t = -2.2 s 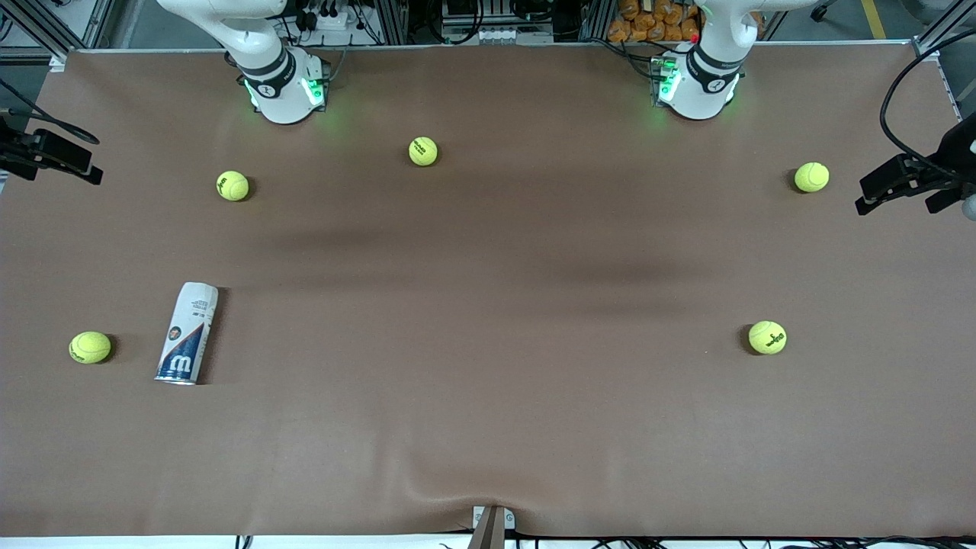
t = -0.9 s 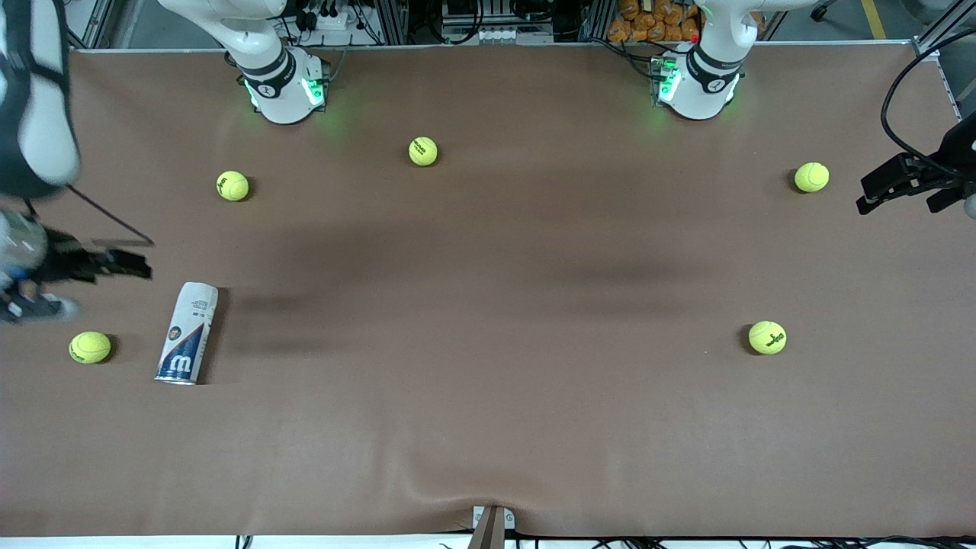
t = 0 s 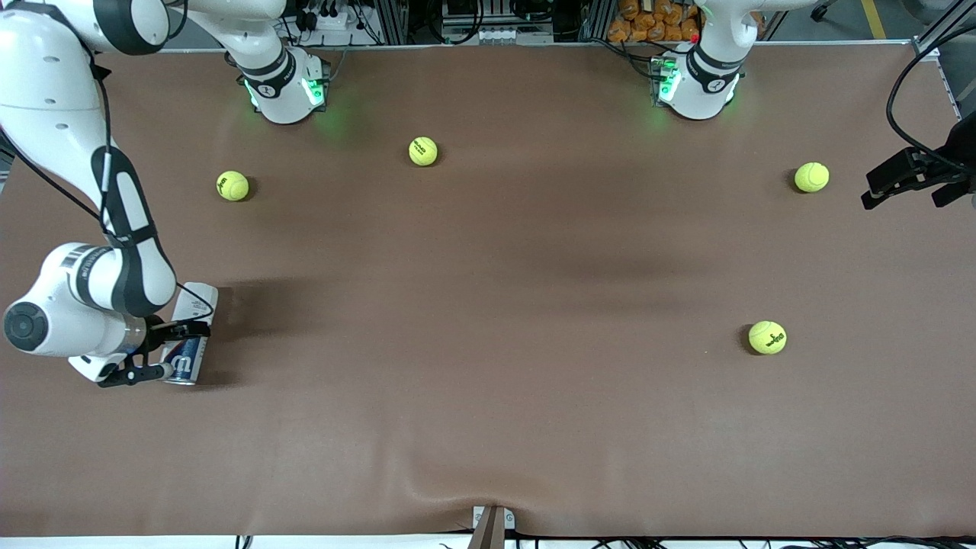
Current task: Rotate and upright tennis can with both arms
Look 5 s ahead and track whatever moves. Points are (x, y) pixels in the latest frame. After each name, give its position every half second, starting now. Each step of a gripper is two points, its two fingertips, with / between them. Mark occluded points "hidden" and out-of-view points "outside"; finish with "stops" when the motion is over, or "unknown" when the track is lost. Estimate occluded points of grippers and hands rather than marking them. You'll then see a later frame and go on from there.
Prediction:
white and blue tennis can: (188, 332) (189, 334) (191, 340) (258, 349) (348, 356) (404, 341) (460, 325) (479, 321) (479, 316) (479, 301) (480, 298)
robot's left gripper: (867, 205)/(932, 202) (866, 205)/(931, 201) (864, 205)/(929, 202) (864, 205)/(928, 202) (863, 205)/(928, 202) (860, 205)/(925, 202) (856, 208)/(920, 205) (851, 212)/(914, 209) (816, 224)/(875, 224) (732, 251)/(769, 252) (680, 265)/(706, 268)
robot's right gripper: (165, 339)/(204, 332) (173, 341)/(211, 333) (181, 343)/(211, 333) (223, 376)/(249, 354) (343, 372)/(362, 344) (465, 347)/(470, 317) (478, 341)/(478, 311) (486, 342)/(485, 307) (459, 306)/(474, 268) (303, 351)/(350, 315) (145, 305)/(204, 281)

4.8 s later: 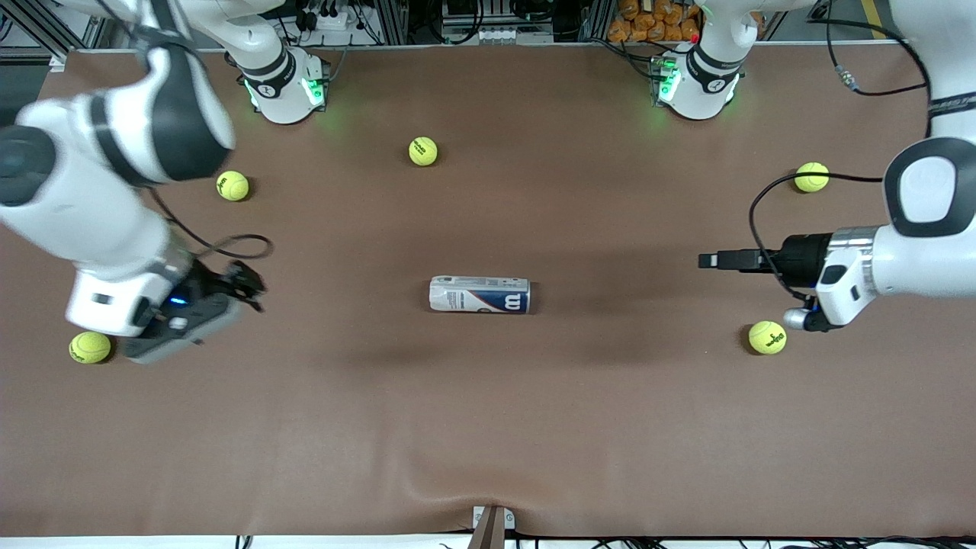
robot's left gripper: (699, 262)/(729, 263) (658, 274)/(677, 278) (594, 286)/(609, 291) (570, 301)/(583, 309) (536, 306)/(548, 315) (528, 303)/(540, 310) (512, 305)/(523, 311) (507, 312)/(513, 315) (507, 314)/(508, 314) (497, 308)/(498, 308) (482, 293)/(484, 292)
robot's right gripper: (198, 336)/(254, 307) (87, 277)/(150, 258) (45, 212)/(110, 207) (18, 174)/(83, 179) (14, 181)/(79, 185) stops

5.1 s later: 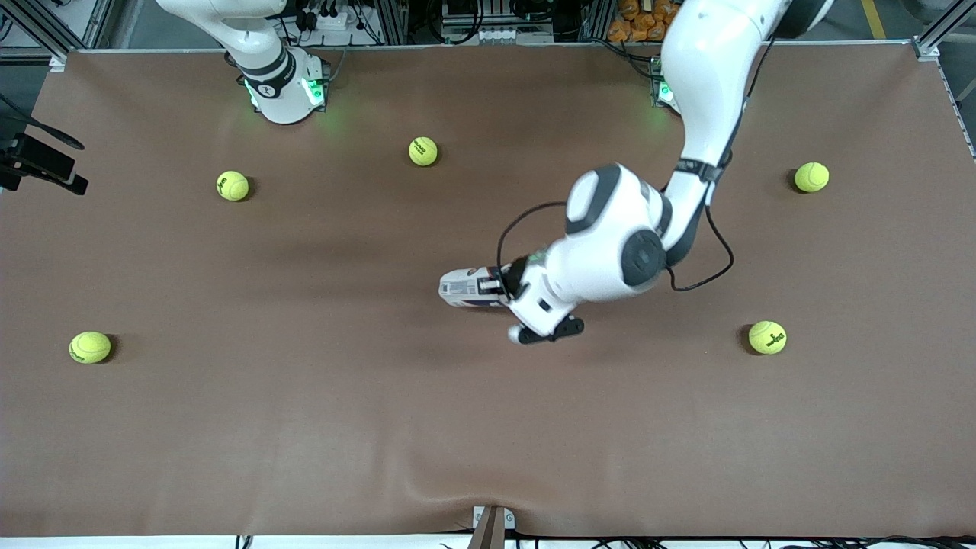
white and blue tennis can: (482, 287) (485, 270) (502, 255) (493, 256) stops
robot's left gripper: (482, 288)/(484, 287) (473, 266)/(475, 266) (486, 248)/(489, 248) (475, 249)/(477, 249) (475, 251)/(477, 251) (468, 255)/(477, 254) (452, 256)/(492, 250) (438, 240)/(489, 234) (496, 250)/(553, 245) (622, 268)/(685, 265) (753, 283)/(821, 286)

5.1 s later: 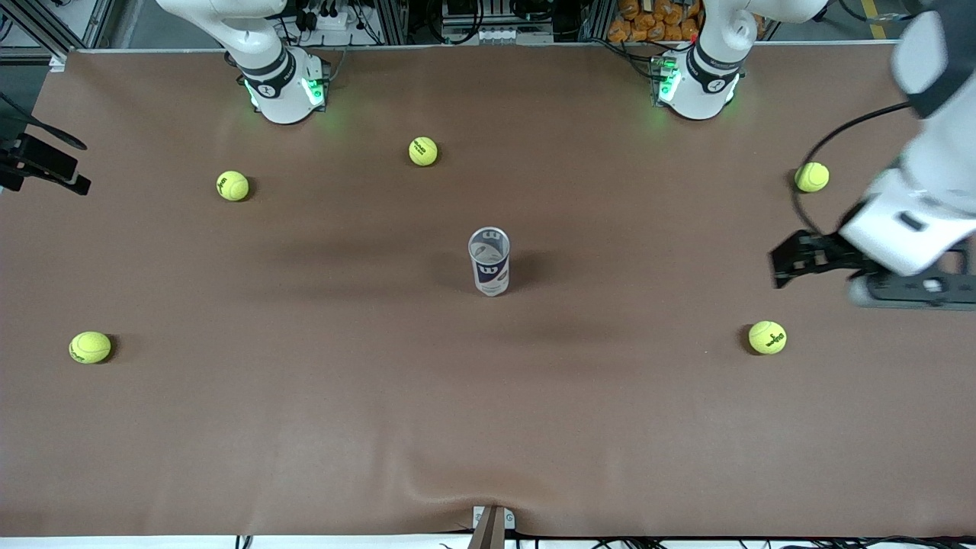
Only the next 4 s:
robot's left gripper: (779, 283)/(849, 285) (815, 280)/(877, 283) (817, 258)/(880, 262) (814, 247)/(878, 250) (841, 212)/(909, 214) (841, 207)/(908, 208) (856, 205)/(924, 205) stops

